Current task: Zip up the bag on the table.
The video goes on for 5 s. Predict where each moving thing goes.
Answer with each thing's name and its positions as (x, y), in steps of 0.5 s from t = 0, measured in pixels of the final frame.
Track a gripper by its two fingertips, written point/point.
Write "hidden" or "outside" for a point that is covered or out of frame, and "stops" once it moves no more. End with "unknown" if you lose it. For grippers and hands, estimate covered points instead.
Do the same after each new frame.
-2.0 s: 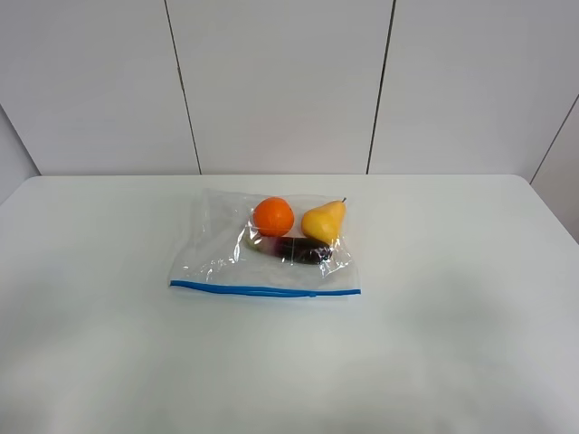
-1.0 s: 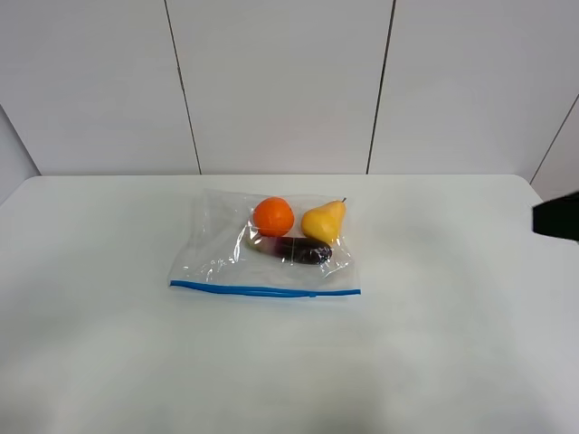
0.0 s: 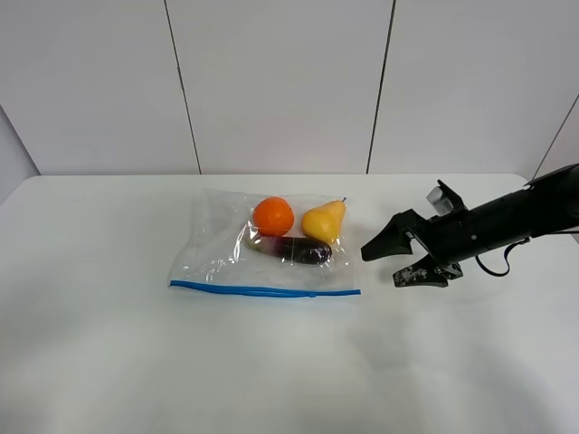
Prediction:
right gripper: (363, 256)/(394, 281) (346, 263)/(377, 289) (329, 270)/(359, 297) (320, 270)/(346, 301) (324, 276)/(340, 297) (327, 281)/(337, 294) (331, 287)/(333, 291) (329, 287)/(331, 292) (327, 289)/(329, 294) (324, 292)/(339, 313) (327, 278)/(349, 309)

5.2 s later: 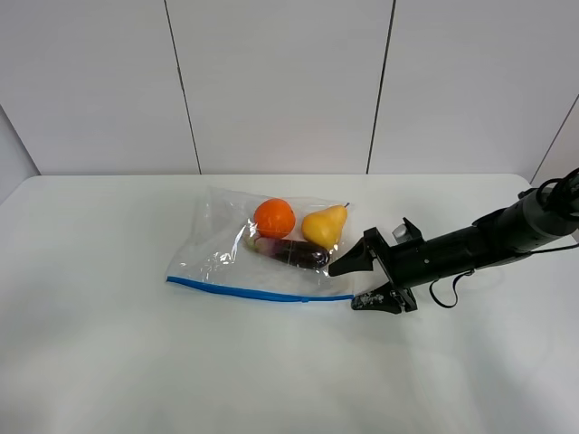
clear zip bag with blue zipper: (264, 244) (264, 244) (264, 244) (264, 244) (264, 244) (264, 244) (264, 244) (264, 235) (262, 224) stops
purple eggplant: (290, 251) (290, 251) (290, 251) (290, 251) (290, 251) (290, 251) (290, 251) (289, 243) (289, 237) stops
left gripper: outside outside outside outside outside outside outside outside (144, 181)/(142, 193) (193, 197)/(193, 213) (247, 215)/(249, 235)
right gripper: (329, 271)/(352, 304) (322, 278)/(339, 301) (316, 284)/(327, 298) (319, 284)/(328, 296) (325, 283)/(333, 295) (329, 287)/(334, 296) (332, 291)/(335, 296) (332, 263)/(334, 269) (329, 241)/(331, 246) stops

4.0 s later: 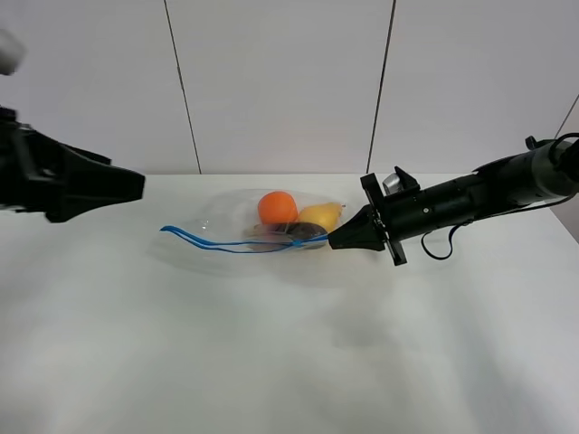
clear zip bag with blue zipper: (261, 223) (261, 223) (261, 223) (261, 223) (261, 224) (261, 225) (263, 220) (266, 214) (270, 212) (273, 210) (275, 210)
orange: (278, 211) hidden hidden hidden (278, 211) (278, 211) (282, 209) (288, 206) (290, 205) stops
yellow pear: (319, 220) (320, 219) (321, 219) (321, 219) (321, 219) (321, 219) (325, 218) (330, 217) stops
purple eggplant: (289, 236) (289, 236) (289, 237) (289, 237) (289, 237) (289, 237) (292, 232) (296, 226) stops
left gripper: (144, 181)/(142, 193) (198, 198)/(198, 215) (252, 216)/(253, 237) (305, 233)/(309, 260) (305, 237)/(308, 253) (304, 241)/(306, 248) (290, 232)/(291, 234) (265, 217)/(265, 220) (239, 210)/(239, 213) (212, 203)/(213, 206) (195, 200)/(195, 203)
right gripper: (328, 239)/(330, 244) (328, 239)/(330, 244) (328, 239)/(330, 244) (328, 239)/(330, 244) (328, 239)/(330, 244) (328, 239)/(330, 244) (332, 232)/(333, 237) (336, 223)/(337, 228) stops

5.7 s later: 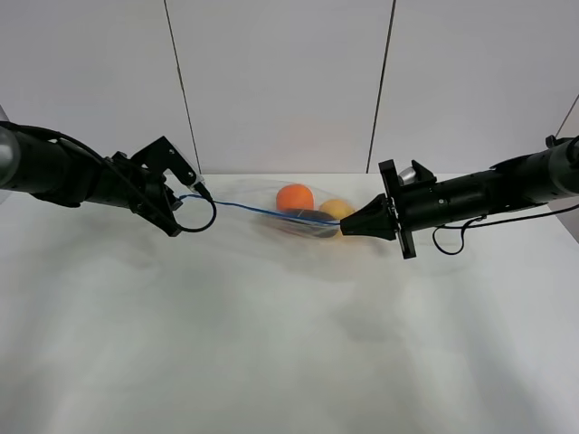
clear zip bag with blue zipper: (276, 210) (275, 210) (275, 211) (275, 211) (275, 214) (278, 225) (279, 232) (279, 238) stops
orange: (295, 203) (294, 204) (294, 204) (294, 204) (293, 206) (292, 210) stops
yellow pear: (337, 215) (337, 216) (337, 216) (337, 216) (337, 218) (339, 222) (340, 224) stops
purple eggplant: (301, 222) (302, 224) (302, 224) (302, 224) (301, 228) (301, 238) (301, 242) (300, 245) stops
left gripper: (180, 198)/(181, 203) (160, 193)/(161, 200) (142, 201)/(133, 208) (127, 228)/(95, 234) (90, 219)/(42, 229) (105, 226)/(59, 233) (92, 219)/(41, 224) (71, 208)/(14, 212) (44, 218)/(1, 222) (18, 251)/(0, 255) outside
right gripper: (340, 224)/(342, 230) (341, 225)/(342, 231) (341, 226)/(342, 231) (341, 226)/(342, 231) (343, 232)/(345, 238) (339, 228)/(361, 257) (376, 221)/(413, 242) (422, 215)/(474, 218) (464, 219)/(530, 215) (508, 273)/(572, 270) (549, 355)/(577, 355)

